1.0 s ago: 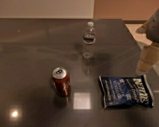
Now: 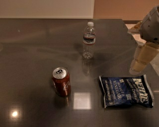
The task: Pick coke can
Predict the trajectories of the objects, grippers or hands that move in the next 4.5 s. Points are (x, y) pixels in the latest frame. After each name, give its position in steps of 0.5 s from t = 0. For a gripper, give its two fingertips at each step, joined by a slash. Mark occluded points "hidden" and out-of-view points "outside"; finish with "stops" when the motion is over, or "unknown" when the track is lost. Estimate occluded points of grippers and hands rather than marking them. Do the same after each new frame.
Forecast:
red coke can: (61, 82) (61, 82) (61, 82) (61, 82) (61, 82) (61, 82) (61, 82) (61, 81) (61, 80) (66, 74)
robot gripper: (133, 73)/(128, 32) (117, 77)/(111, 36) (102, 83)/(95, 41) (89, 89)/(83, 47) (79, 92)/(74, 50) (72, 94)/(67, 53) (68, 95)/(64, 57) (64, 93)/(60, 63) (60, 86)/(57, 70) (66, 80)/(62, 63)

